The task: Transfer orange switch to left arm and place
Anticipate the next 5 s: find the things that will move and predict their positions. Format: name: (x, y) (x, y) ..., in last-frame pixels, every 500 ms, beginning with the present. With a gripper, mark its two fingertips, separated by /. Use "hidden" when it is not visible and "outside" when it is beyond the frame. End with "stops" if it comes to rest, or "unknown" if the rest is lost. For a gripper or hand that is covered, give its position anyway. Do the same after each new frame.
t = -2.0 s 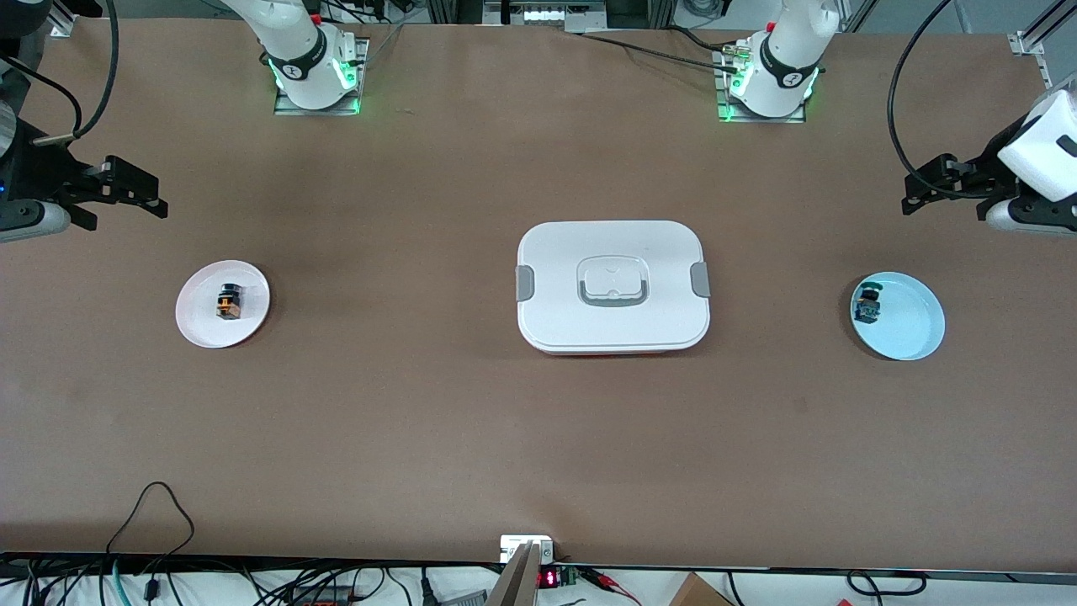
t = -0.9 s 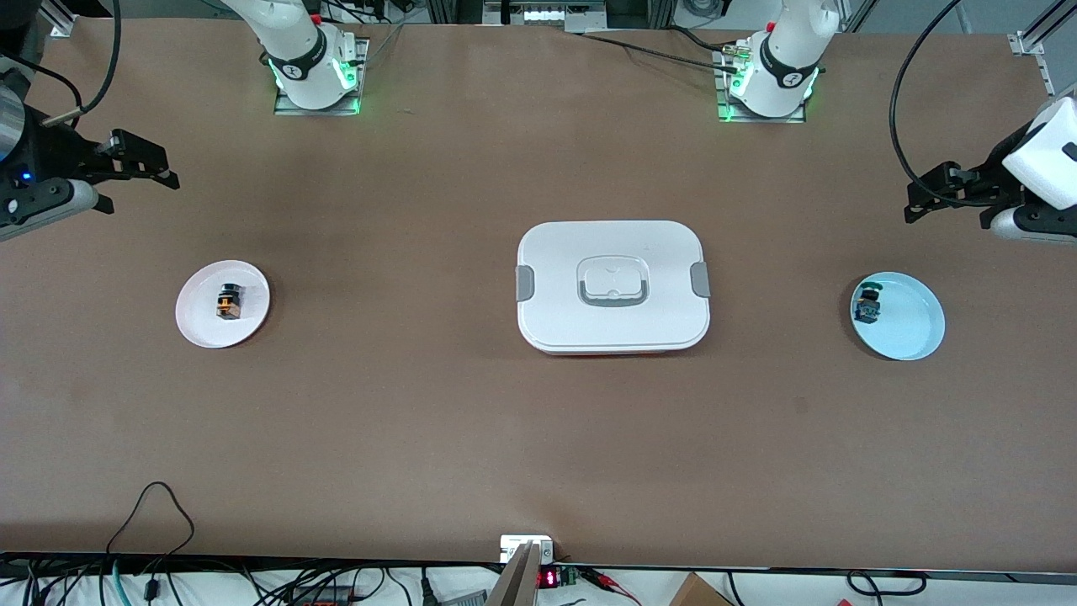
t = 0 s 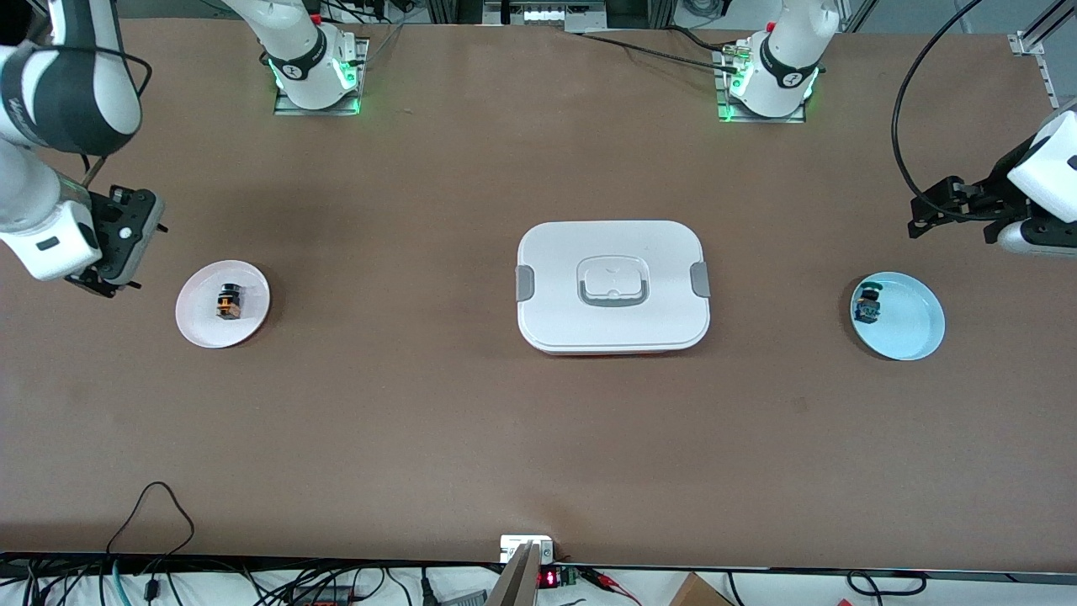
orange and black switch: (229, 301) (229, 301) (229, 301) (229, 301) (229, 301) (229, 301) (229, 301) (230, 302) (245, 293) (320, 274) (444, 244)
robot's left gripper: (913, 232)/(982, 237) (907, 231)/(976, 237) (900, 231)/(970, 238) (900, 230)/(970, 237) (900, 230)/(969, 237) (900, 230)/(969, 237) (900, 230)/(969, 237) (900, 230)/(969, 237) (900, 230)/(969, 237) (870, 215)/(933, 224) (762, 154)/(803, 176)
robot's right gripper: (134, 283)/(159, 231) (172, 304)/(188, 258) (203, 324)/(212, 282) (211, 321)/(220, 280) (213, 317)/(222, 276) (217, 321)/(227, 280) (220, 322)/(229, 284) (222, 321)/(229, 291) (237, 312)/(243, 278) (319, 293)/(323, 255) (443, 267)/(445, 222)

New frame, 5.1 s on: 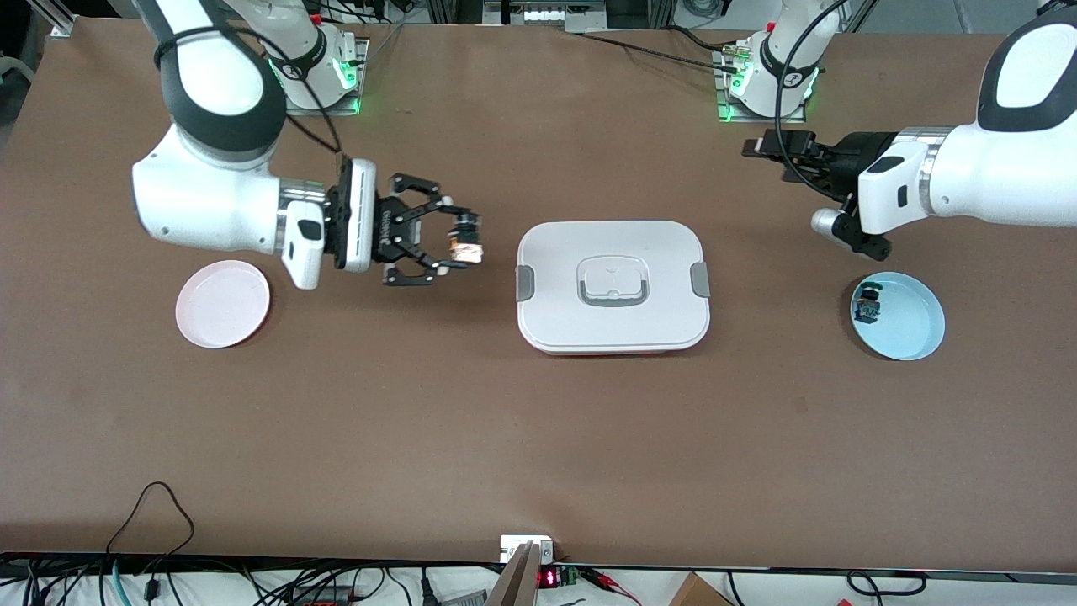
orange and black switch: (466, 239) (565, 205) (580, 201) (595, 196) (609, 192) (608, 192) (608, 192) (641, 205) (731, 223) hidden hidden
robot's left gripper: (748, 149)/(785, 173) (692, 145)/(694, 170) (622, 145)/(615, 171) (621, 164)/(613, 189) (604, 179)/(602, 190) (604, 179)/(601, 190) (603, 180)/(600, 190) (633, 192)/(637, 204) (722, 212)/(734, 223) (822, 236)/(837, 250) (921, 272)/(929, 289)
robot's right gripper: (463, 263)/(466, 216) (564, 229)/(576, 174) (604, 207)/(617, 151) (604, 218)/(618, 162) (604, 219)/(618, 163) (603, 220)/(617, 162) (559, 243)/(575, 162) (408, 256)/(407, 175) (260, 222)/(256, 145) (151, 164)/(180, 94) (115, 161)/(167, 108)

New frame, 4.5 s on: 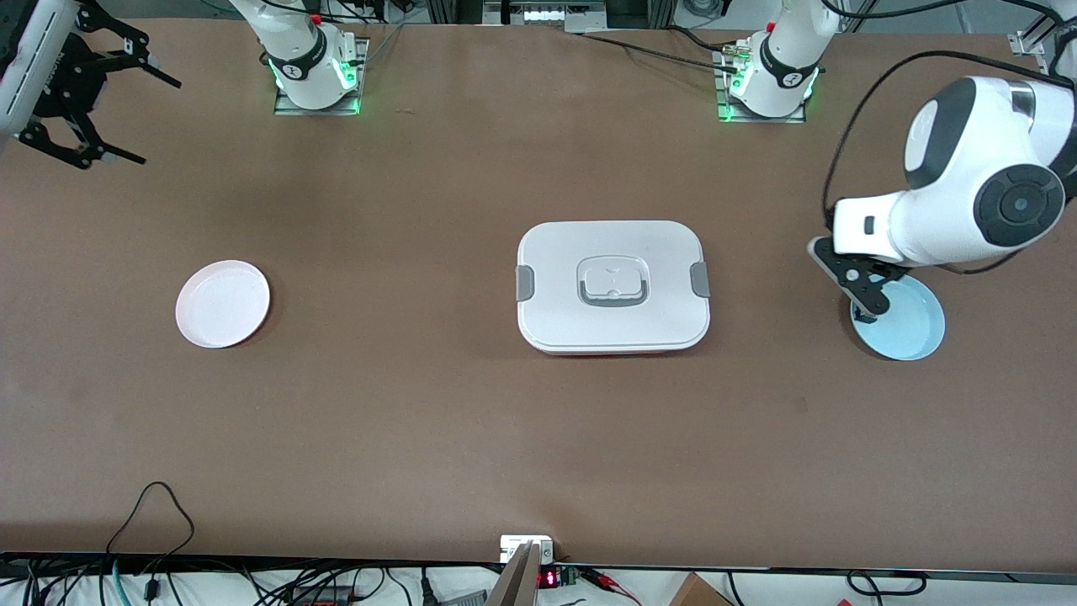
robot's left gripper: (831, 238)/(845, 252) (926, 275)/(933, 293) (923, 293)/(926, 309) (916, 308)/(918, 323) (909, 308)/(912, 324) (913, 302)/(916, 327) (917, 291)/(922, 334) (936, 270)/(947, 317) (910, 239)/(940, 281) (881, 219)/(936, 245) (883, 220)/(943, 241)
robot's right gripper: (145, 160)/(177, 92) (115, 163)/(169, 111) (123, 212)/(182, 174) (135, 257)/(197, 225) (135, 232)/(200, 220) (114, 225)/(182, 219) (113, 224)/(182, 218) (126, 223)/(195, 215) (139, 222)/(205, 213) stops

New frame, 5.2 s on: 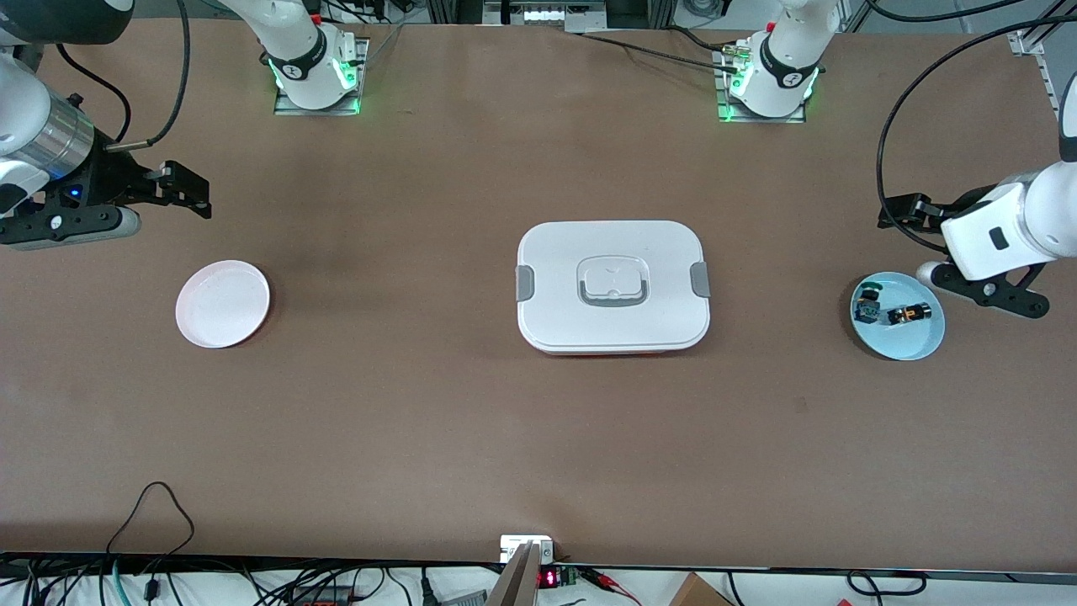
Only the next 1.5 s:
robot's left gripper: (884, 221)/(945, 241) (904, 251)/(970, 257) (892, 219)/(960, 220) (891, 218)/(957, 218)

